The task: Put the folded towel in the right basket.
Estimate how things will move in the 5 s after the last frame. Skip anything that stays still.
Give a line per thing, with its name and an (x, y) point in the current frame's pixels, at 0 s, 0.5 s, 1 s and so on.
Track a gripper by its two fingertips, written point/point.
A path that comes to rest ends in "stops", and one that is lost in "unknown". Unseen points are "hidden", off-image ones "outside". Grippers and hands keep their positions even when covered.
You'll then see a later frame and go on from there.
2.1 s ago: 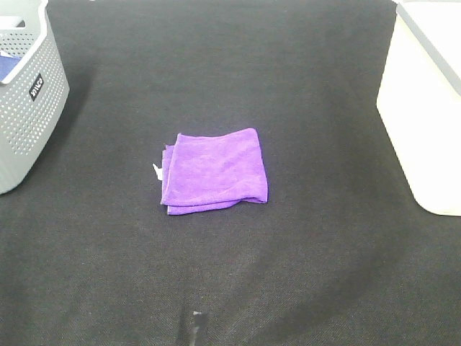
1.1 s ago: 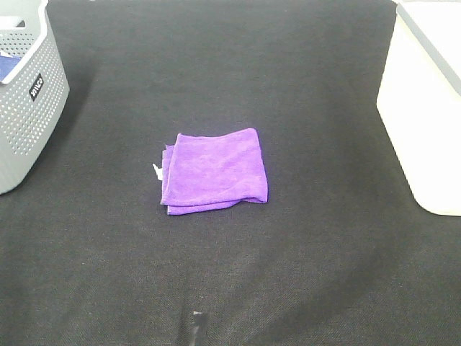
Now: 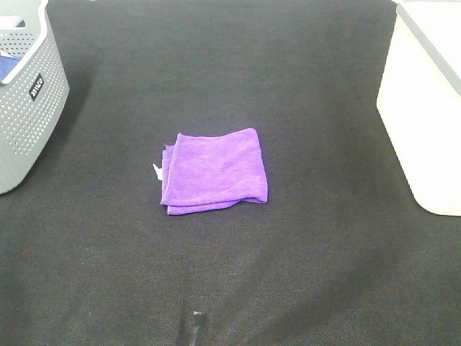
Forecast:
black robot gripper: outside outside outside outside outside (292, 106)/(362, 115) (260, 114)/(321, 128) (238, 130)/(291, 145) (233, 148)/(282, 161) (211, 148)/(261, 164) (199, 148)/(248, 164)

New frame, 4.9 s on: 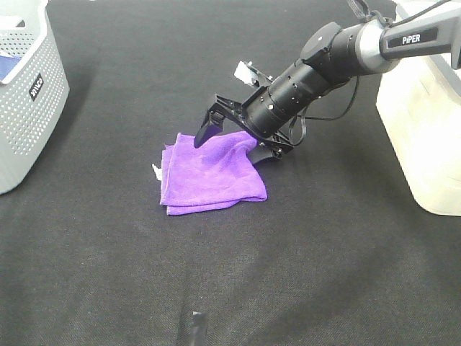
folded purple towel: (212, 172) (211, 173) (212, 177) (294, 127) (375, 76) (450, 29) hidden hidden hidden hidden hidden
black robot gripper: (197, 146)/(249, 164) (217, 161)/(242, 166) (234, 173)/(238, 172) outside outside outside outside outside outside outside outside

